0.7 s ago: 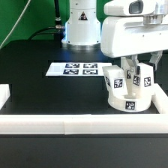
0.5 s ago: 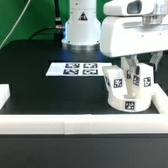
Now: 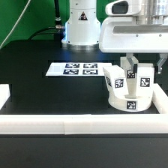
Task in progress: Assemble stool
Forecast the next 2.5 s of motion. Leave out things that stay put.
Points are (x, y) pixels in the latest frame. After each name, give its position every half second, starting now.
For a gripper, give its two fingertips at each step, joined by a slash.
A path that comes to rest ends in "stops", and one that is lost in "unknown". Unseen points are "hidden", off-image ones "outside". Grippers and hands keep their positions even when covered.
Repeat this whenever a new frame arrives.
white stool leg: (145, 81) (147, 81) (148, 81) (149, 79) stops
round white stool seat: (130, 100) (131, 100) (132, 100) (130, 97) (130, 94) (129, 91)
white stool leg: (116, 82) (119, 83) (119, 83) (117, 78) (118, 74) (119, 70)
white stool leg: (129, 73) (128, 73) (127, 73) (129, 72) (131, 69) (134, 67)
gripper: (137, 72)/(153, 73) (144, 71)/(158, 73) (146, 70)/(156, 73) (152, 70)/(153, 73) (154, 70)/(152, 73) (158, 70)/(151, 71)

